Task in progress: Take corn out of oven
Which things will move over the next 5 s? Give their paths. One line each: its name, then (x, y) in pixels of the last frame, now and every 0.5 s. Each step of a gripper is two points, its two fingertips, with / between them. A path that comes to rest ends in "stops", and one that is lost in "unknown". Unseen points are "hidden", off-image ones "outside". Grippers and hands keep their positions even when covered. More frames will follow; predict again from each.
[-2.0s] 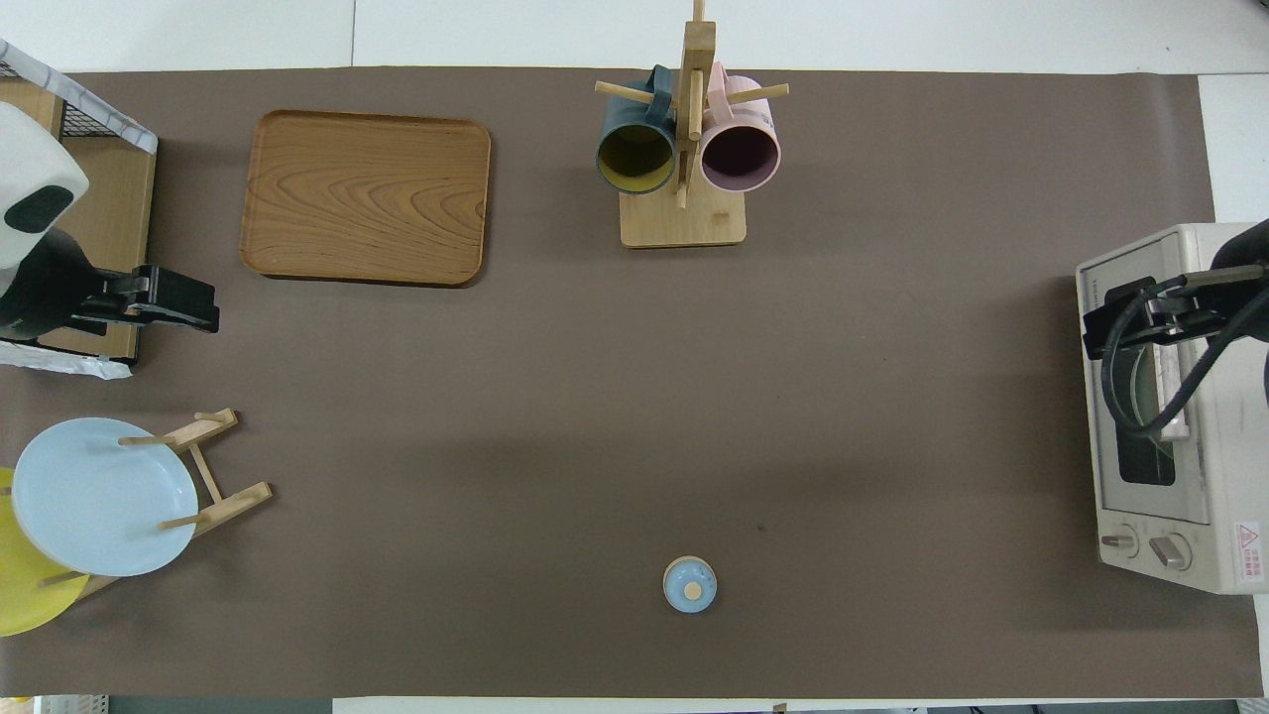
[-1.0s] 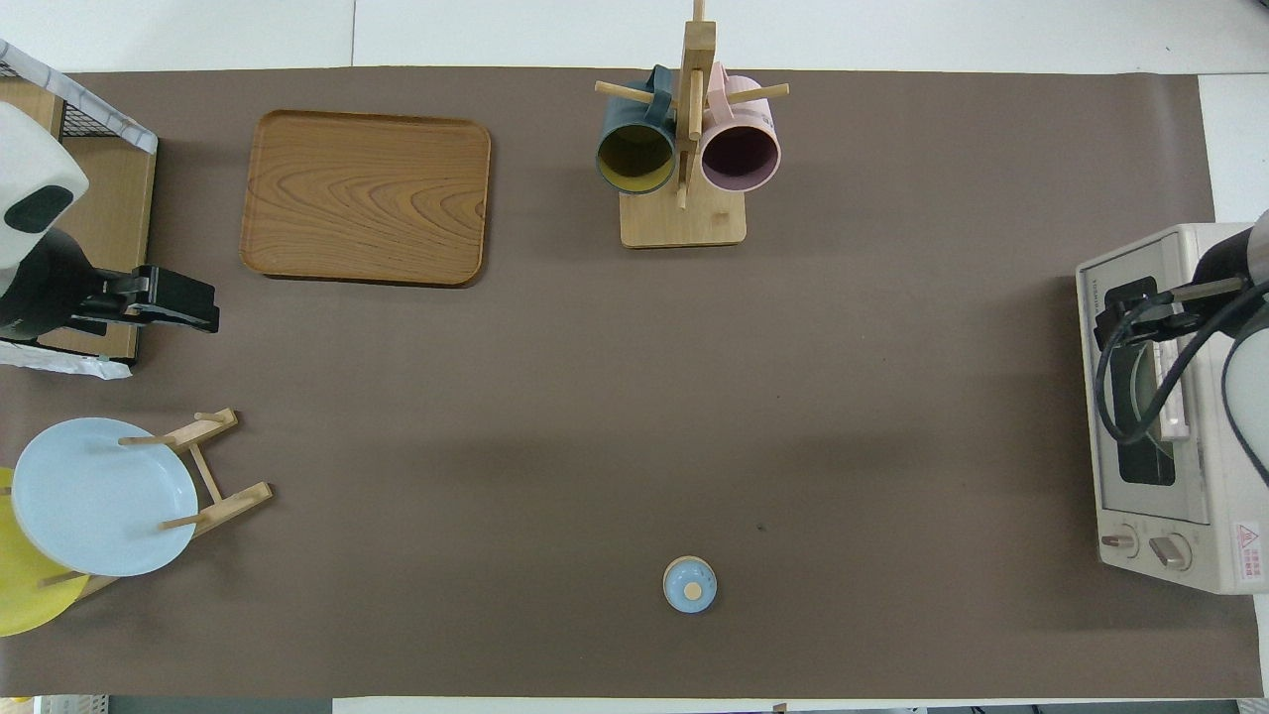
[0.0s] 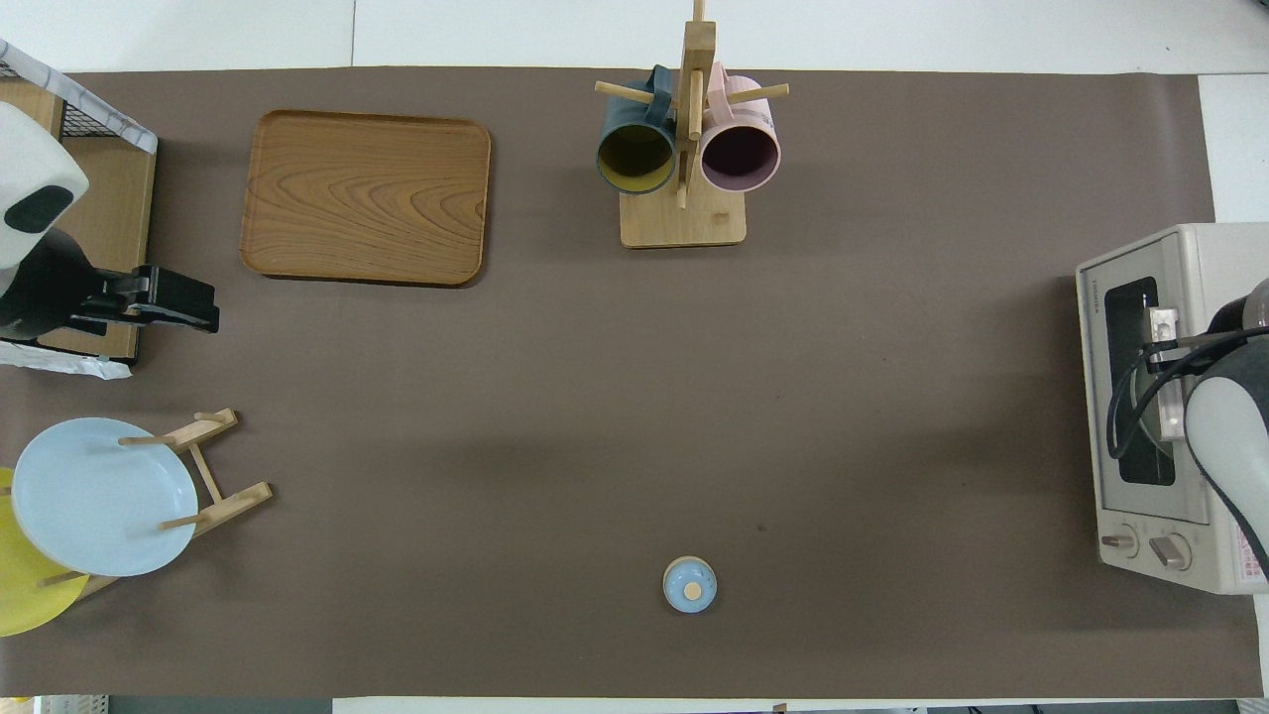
toaster oven door: (1144, 377) (1137, 377) (1104, 380) (1057, 385) (1033, 388) stops
robot's right gripper: (1172, 367)/(1172, 367) (1153, 368)/(1152, 368) (1082, 371)/(1081, 371) (990, 372)/(989, 372) (955, 377)/(954, 377) (932, 371)/(932, 371) (968, 360)/(946, 361) (1091, 378)/(1017, 385) (1076, 395)/(1030, 400) (1063, 408)/(1059, 408) (1019, 408)/(1017, 408)

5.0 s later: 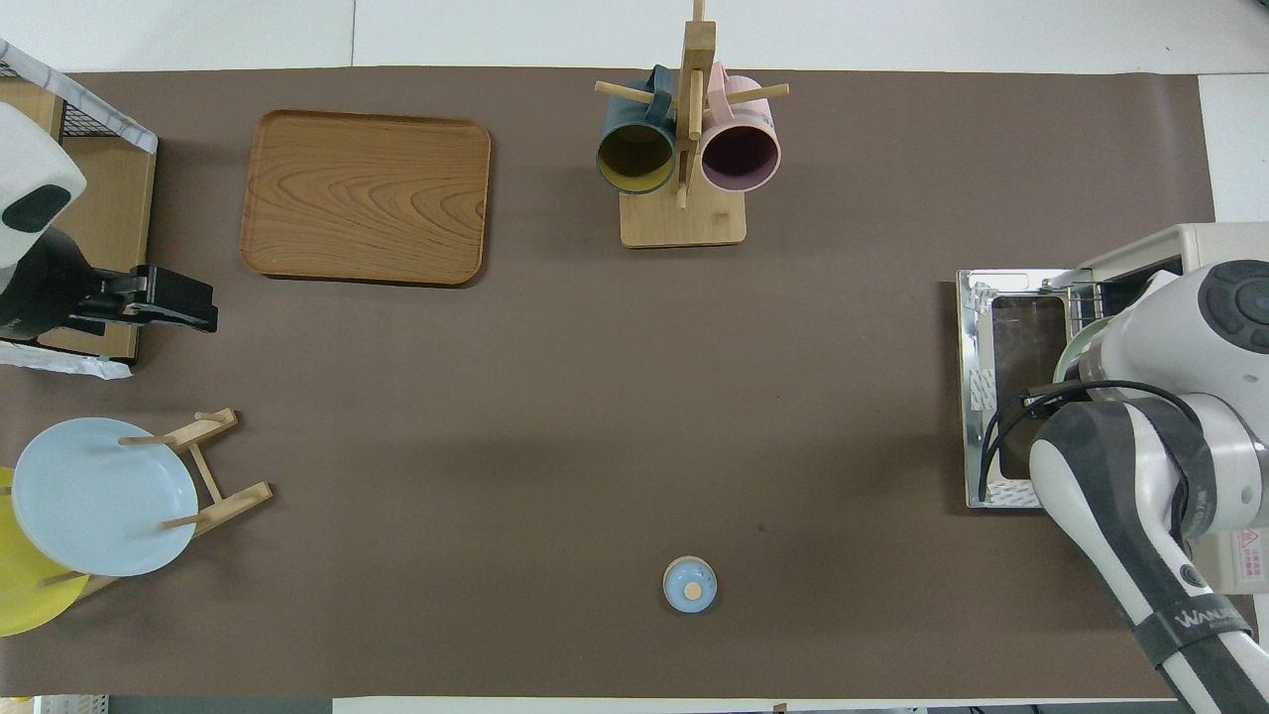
pale green plate: (1124, 389) (936, 387) (777, 382) (706, 383) (688, 393) stops
yellow corn cob: hidden hidden (789, 384) (717, 387) (698, 397) hidden (696, 399) stops
robot's left gripper: (202, 316)/(96, 320) (193, 314)/(86, 321) (169, 312)/(63, 322) (154, 304)/(49, 316) (159, 301)/(54, 312) (204, 302)/(105, 304) (378, 330)/(291, 313) (586, 375)/(511, 348) (701, 402)/(632, 377) (723, 384)/(656, 362) (739, 407)/(672, 383)
robot's right gripper: (1018, 408)/(1016, 408) (868, 415)/(866, 415) (679, 407)/(676, 408) (624, 407)/(622, 408) (632, 405)/(602, 408) (694, 369)/(642, 372) (822, 400)/(772, 403) (894, 436)/(876, 436) (910, 440)/(909, 440) (939, 449)/(938, 449) (959, 454)/(958, 454)

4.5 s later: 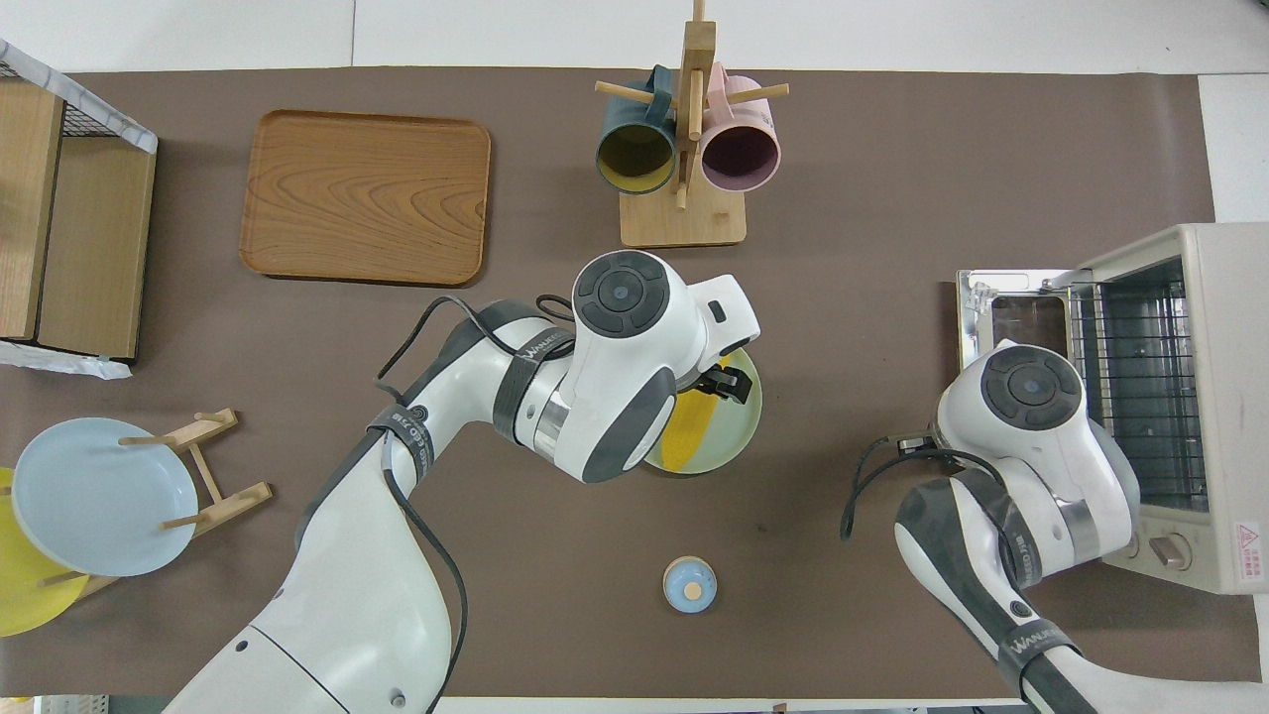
toaster oven door: (1027, 389) (1049, 386) (1071, 383) (1127, 378) (1144, 377) stops
yellow corn cob: (696, 399) (696, 399) (696, 399) (676, 387) (537, 308) (414, 217) (384, 188) stops
robot's left gripper: (724, 385)/(657, 362) (739, 407)/(672, 384) (724, 402)/(676, 386) (699, 385)/(659, 375) (577, 301)/(533, 299) (418, 209)/(375, 213) (394, 172)/(355, 179) (400, 173)/(362, 179) (401, 158)/(336, 168) (325, 139)/(251, 153) (235, 196)/(146, 214)
robot's right gripper: (941, 450)/(940, 450) (960, 454)/(959, 454) (1024, 450)/(1023, 450) (1169, 454)/(1168, 454) (1187, 450)/(1186, 451) (1120, 385)/(1105, 389) (1109, 313)/(1030, 337) (1111, 322)/(1010, 344) (1130, 335)/(1027, 353) (1132, 337)/(1029, 354) (1162, 337)/(1056, 350)

